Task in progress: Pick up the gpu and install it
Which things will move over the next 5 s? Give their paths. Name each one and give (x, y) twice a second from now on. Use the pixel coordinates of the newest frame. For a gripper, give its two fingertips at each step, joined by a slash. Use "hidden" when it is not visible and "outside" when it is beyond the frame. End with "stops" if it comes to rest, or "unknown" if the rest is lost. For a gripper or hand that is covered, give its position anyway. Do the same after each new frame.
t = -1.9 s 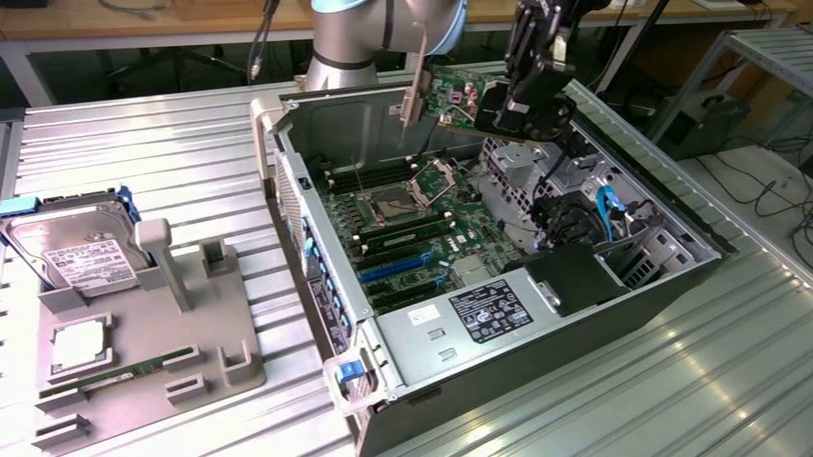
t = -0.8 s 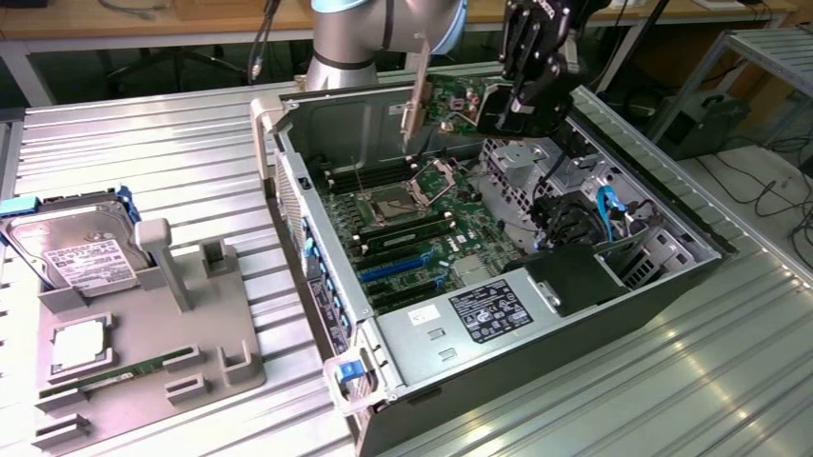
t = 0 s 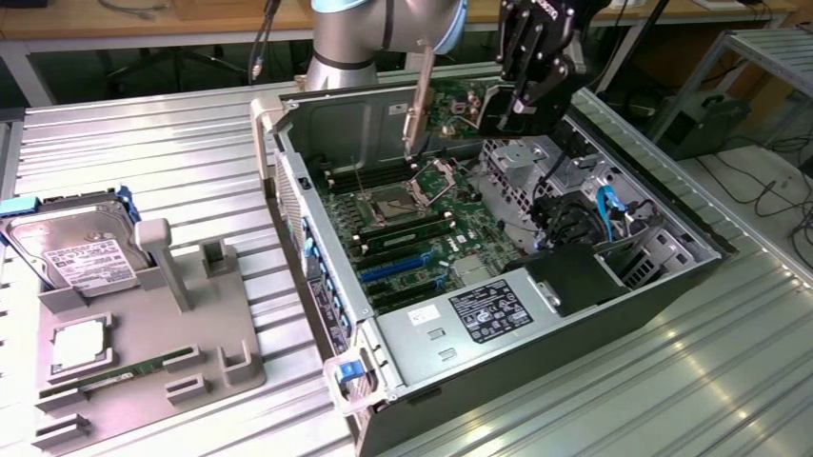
green graphics card with black cooler: (486, 108) (486, 109) (485, 111) (485, 113) (485, 115) (484, 116) (484, 118) (483, 120) (482, 123) (481, 126) (478, 134)

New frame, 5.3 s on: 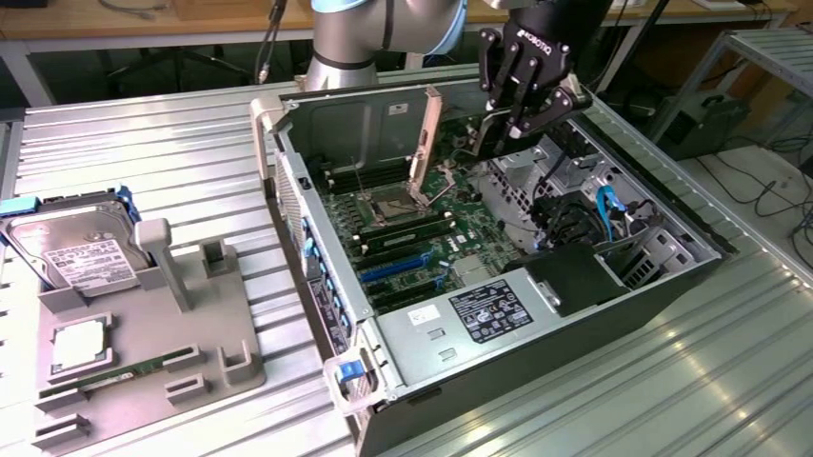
green graphics card with black cooler: (476, 138) (471, 149) (467, 159) (462, 169) (457, 179) (455, 183) (450, 188) (444, 195) (435, 203) (429, 208) (425, 212)
gripper: (494, 136)/(504, 146) (491, 143)/(501, 154) (484, 158)/(494, 169) (474, 168)/(483, 179) (470, 178)/(479, 189) (468, 184)/(477, 195) (466, 190)/(474, 200) (461, 195)/(469, 205) (451, 200)/(459, 211) (448, 206)/(455, 216) (441, 210)/(448, 221)

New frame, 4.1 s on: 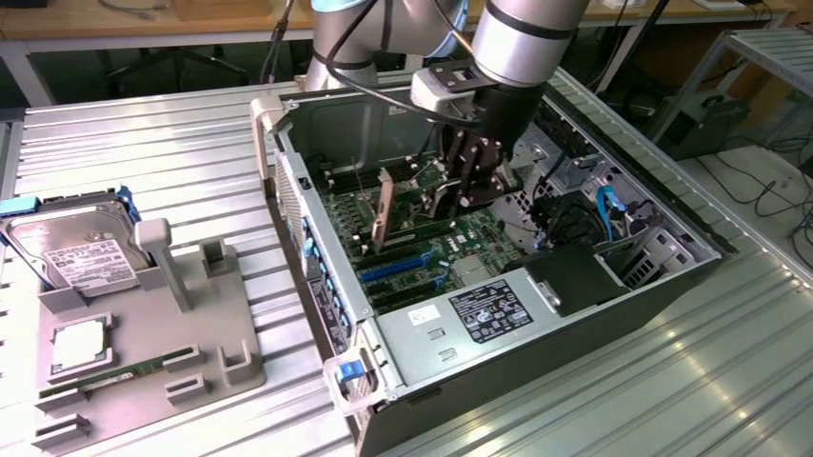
green graphics card with black cooler: (433, 204) (429, 208) (424, 212) (419, 216) (415, 221) (410, 225) (405, 229) (401, 233) (399, 234) (398, 239) (398, 241)
gripper: (450, 201)/(458, 212) (447, 207)/(454, 218) (440, 211)/(446, 222) (436, 214)/(443, 225) (433, 218)/(439, 229) (428, 221)/(435, 232) (421, 226)/(427, 237) (419, 231)/(425, 242) (418, 233)/(424, 244) (417, 237)/(423, 248) (416, 240)/(422, 251)

